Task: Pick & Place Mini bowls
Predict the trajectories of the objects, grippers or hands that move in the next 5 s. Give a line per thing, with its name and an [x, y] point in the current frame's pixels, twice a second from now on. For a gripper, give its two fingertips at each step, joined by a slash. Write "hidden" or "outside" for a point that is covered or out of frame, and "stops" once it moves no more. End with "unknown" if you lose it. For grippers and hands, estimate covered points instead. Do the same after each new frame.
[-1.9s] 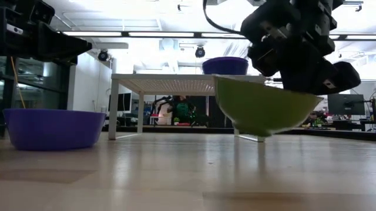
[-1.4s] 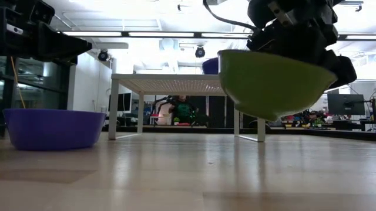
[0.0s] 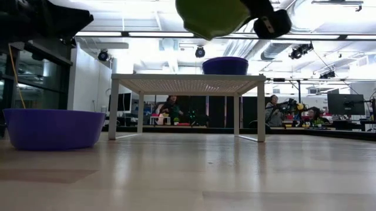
green bowl with floral interior: [213, 12] [220, 25] [236, 35] [241, 36] [241, 33] [243, 34] [247, 35] [253, 29] [265, 31] [270, 40] [272, 49]
robot's left gripper: [91, 15]/[88, 11] outside outside outside [206, 5]/[200, 12] [207, 7]/[200, 13] [209, 4]/[198, 16] [208, 7]/[197, 20] [212, 9]/[201, 22] [226, 16]/[215, 28] [233, 6]/[222, 21]
robot's right gripper: [233, 28]/[233, 28] [222, 29]/[222, 29] [263, 43]/[263, 43] [261, 43]/[261, 43] [260, 42]/[260, 42] [261, 42]/[261, 42] [266, 44]/[266, 44] [268, 41]/[268, 41] [276, 44]/[276, 44] [284, 58]/[284, 58] [283, 60]/[283, 60]

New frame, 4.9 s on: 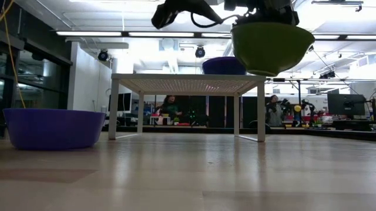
green bowl with floral interior: [272, 49] [274, 52] [269, 44] [260, 46] [252, 48] [246, 50] [240, 51] [209, 15] [177, 35] [160, 58] [161, 59]
robot's left gripper: [232, 7]/[221, 21] [240, 30]/[228, 42] [239, 40]/[227, 51] [235, 50]/[224, 59] [224, 60]/[223, 61] [225, 58]/[224, 58] [211, 65]/[210, 66] [185, 26]/[184, 26] [155, 41]/[154, 41] [141, 61]/[140, 61] [140, 65]/[140, 65]
robot's right gripper: [283, 60]/[283, 60] [283, 60]/[283, 61] [279, 56]/[279, 56] [270, 57]/[270, 57] [264, 55]/[265, 56] [259, 47]/[262, 55] [266, 25]/[272, 39] [284, 12]/[289, 23] [293, 14]/[297, 24] stops

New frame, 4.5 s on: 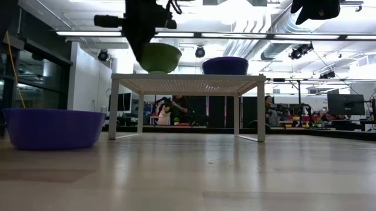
green bowl with floral interior: [160, 58] [161, 59] [162, 61] [163, 63] [164, 68] stops
robot's left gripper: [141, 61]/[140, 61] [140, 65]/[140, 65] [143, 65]/[143, 65] [144, 67]/[144, 67] [143, 71]/[143, 71] [144, 72]/[140, 72] [151, 62]/[147, 62] [148, 60]/[144, 60] [152, 60]/[148, 60] [158, 59]/[149, 60] [159, 59]/[146, 61]

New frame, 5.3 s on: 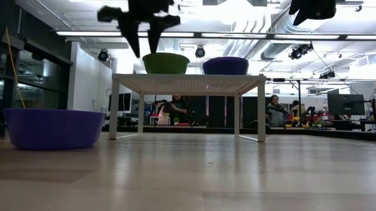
robot's left gripper: [152, 56]/[138, 57] [151, 30]/[140, 29] [131, 31]/[125, 30] [107, 69]/[102, 66] [93, 94]/[89, 91] [74, 106]/[73, 104] [71, 107]/[72, 105] [71, 110]/[73, 109] [70, 119]/[71, 117] [73, 120]/[74, 118] [73, 120]/[74, 119]

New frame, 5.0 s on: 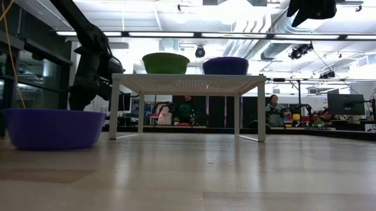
green bowl: hidden hidden hidden hidden [88, 83] [112, 57] [132, 39] [154, 37] [160, 38] stops
robot's left gripper: [73, 120]/[74, 119] [71, 122]/[72, 121] [73, 121]/[73, 121] [71, 112]/[71, 112] [85, 85]/[85, 85] [112, 60]/[112, 60] [126, 46]/[126, 46] [150, 45]/[150, 45] [153, 48]/[153, 48] stops

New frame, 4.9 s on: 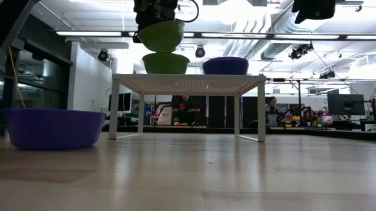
green bowl: [161, 36] [162, 38] [162, 45] [163, 52] [164, 56] [164, 59] [167, 64] [166, 60] stops
robot's left gripper: [153, 47]/[153, 47] [153, 47]/[153, 47] [153, 53]/[153, 53] [153, 58]/[153, 58] [153, 60]/[153, 60] [157, 63]/[157, 62] [156, 64]/[158, 61] [156, 65]/[158, 62] [154, 65]/[156, 63] [151, 63]/[153, 60] [148, 56]/[149, 54]

